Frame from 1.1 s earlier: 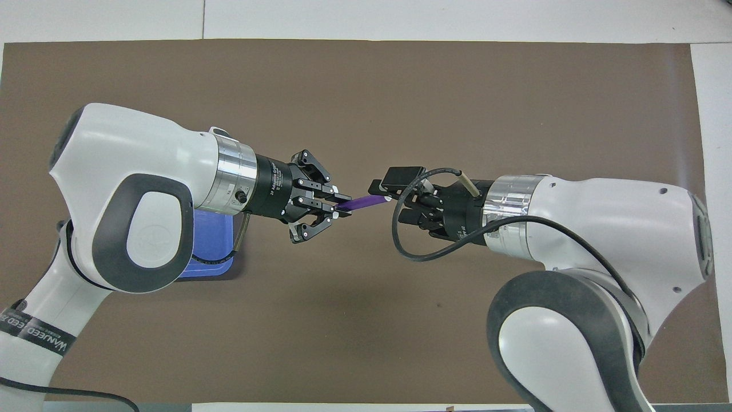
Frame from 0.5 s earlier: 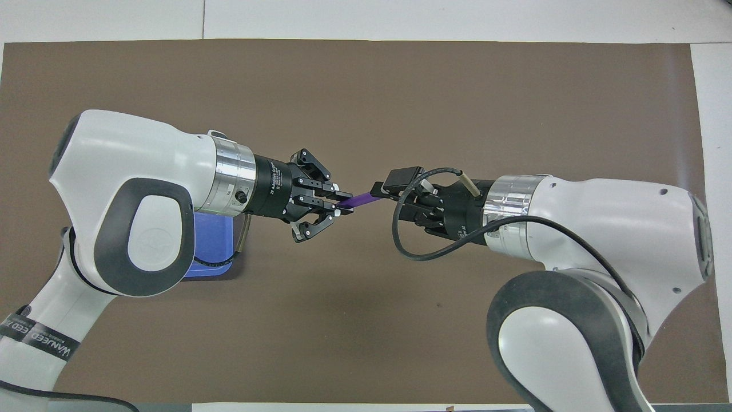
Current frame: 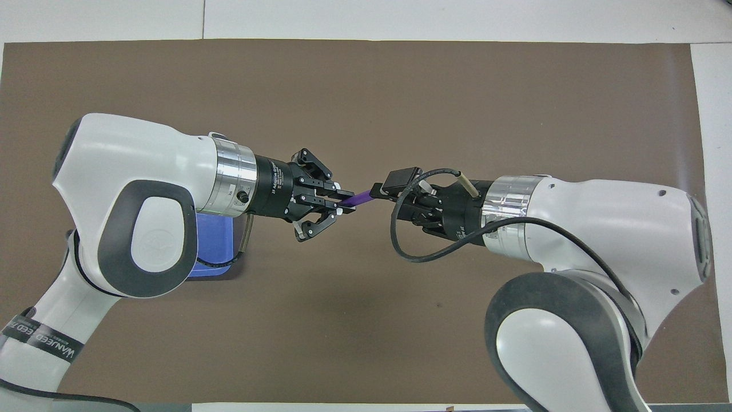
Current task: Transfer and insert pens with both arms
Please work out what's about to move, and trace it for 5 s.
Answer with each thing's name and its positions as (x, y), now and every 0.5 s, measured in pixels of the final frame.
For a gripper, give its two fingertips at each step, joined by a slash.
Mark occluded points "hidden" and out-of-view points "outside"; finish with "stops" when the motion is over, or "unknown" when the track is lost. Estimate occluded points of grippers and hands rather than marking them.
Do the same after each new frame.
purple pen: (360, 199) (360, 198) (360, 198) (360, 199) (360, 199) (362, 202) (402, 211) (508, 208) (582, 207) (582, 222) (576, 234)
robot's left gripper: (349, 196)/(350, 205) (350, 196)/(351, 205) (350, 195)/(352, 204) (351, 196)/(352, 206) (352, 195)/(353, 207) (350, 177)/(357, 230) (347, 180)/(353, 234) (329, 203)/(314, 255) (278, 219)/(241, 254) (209, 226)/(155, 236) (144, 222)/(88, 223)
robot's right gripper: (395, 210)/(376, 191) (395, 203)/(377, 185) (394, 202)/(377, 185) (387, 197)/(381, 191) (388, 196)/(382, 190) (389, 197)/(384, 191) (465, 203)/(457, 201) (577, 186)/(568, 191) (621, 201)/(613, 206) (605, 213)/(597, 218) (648, 192)/(605, 217)

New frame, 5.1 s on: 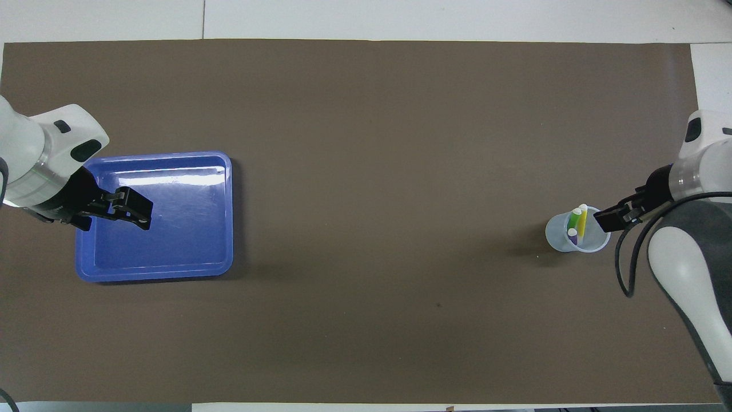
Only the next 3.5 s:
robot's left gripper: (142, 219)/(86, 221) (136, 218)/(76, 219) (118, 213)/(56, 216) (98, 213)/(31, 217) (104, 214)/(38, 216) (104, 217)/(38, 219) (106, 213)/(39, 214) (107, 209)/(41, 211)
robot's right gripper: (673, 188)/(624, 215) (706, 198)/(648, 218) outside/(671, 215) (705, 202)/(642, 212) (711, 204)/(649, 212) (713, 204)/(651, 211) (715, 203)/(653, 210) (722, 200)/(659, 206)

